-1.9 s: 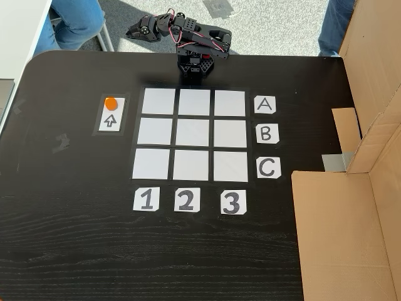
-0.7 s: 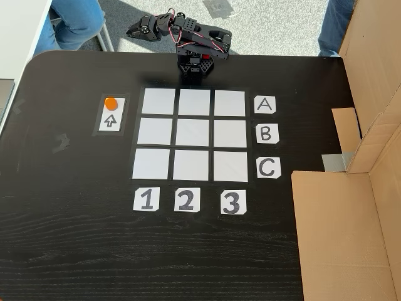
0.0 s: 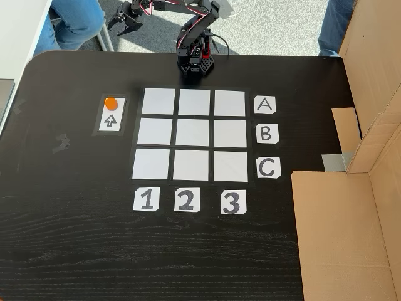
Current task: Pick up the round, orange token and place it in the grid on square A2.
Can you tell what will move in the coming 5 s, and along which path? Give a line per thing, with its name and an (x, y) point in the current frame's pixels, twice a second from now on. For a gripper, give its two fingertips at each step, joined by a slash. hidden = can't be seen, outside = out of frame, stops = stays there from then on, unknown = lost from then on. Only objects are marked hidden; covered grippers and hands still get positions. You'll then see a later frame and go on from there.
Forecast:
round orange token: (111, 103) (111, 103) (111, 103) (111, 103) (111, 103) (111, 103) (111, 103) (111, 103) (111, 103) (110, 102) (105, 92)
gripper: (116, 35)/(110, 31) (102, 34)/(80, 24) (93, 42)/(70, 34) (97, 65)/(74, 64) (105, 80)/(82, 83) (114, 90)/(93, 96) (120, 96)/(100, 104) (121, 99)/(102, 108) (121, 101)/(104, 112) (117, 102)/(112, 106) (113, 100)/(107, 104)

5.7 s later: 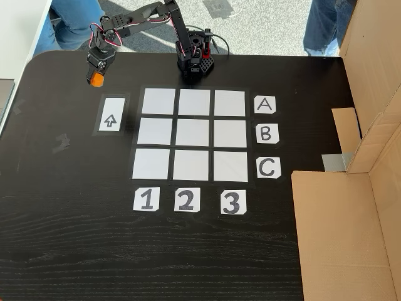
round orange token: (97, 80) (113, 75) (135, 79) (161, 81) (179, 84) (185, 88) (188, 91) (189, 94) stops
gripper: (97, 81)/(92, 84) (109, 75)/(107, 79) (131, 81)/(132, 85) (160, 82)/(164, 86) (175, 86)/(181, 89) (181, 91)/(187, 94) (185, 95)/(191, 97) (185, 95)/(195, 99) (183, 91)/(210, 105) (167, 90)/(188, 108) (132, 73)/(135, 90)

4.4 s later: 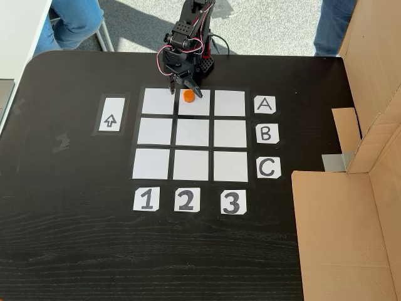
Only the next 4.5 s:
gripper: (174, 90)/(198, 108) (136, 78)/(145, 97) (105, 36)/(87, 19) (108, 5)/(108, 5) (127, 26)/(127, 25) (131, 36)/(131, 36) stops

